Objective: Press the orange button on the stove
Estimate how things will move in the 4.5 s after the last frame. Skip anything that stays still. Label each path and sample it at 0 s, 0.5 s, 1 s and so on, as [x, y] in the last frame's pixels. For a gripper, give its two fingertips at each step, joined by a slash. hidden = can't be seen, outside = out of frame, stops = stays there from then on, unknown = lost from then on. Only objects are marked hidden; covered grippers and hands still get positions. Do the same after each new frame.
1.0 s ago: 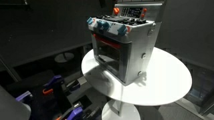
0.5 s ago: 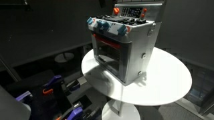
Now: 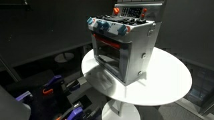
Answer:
black robot gripper: outside outside outside [145, 6]/[162, 3] [143, 10]/[159, 8] [143, 12]/[159, 10] [143, 13]/[158, 11] [144, 13]/[159, 11] [142, 11]/[157, 10] [131, 6]/[144, 6]

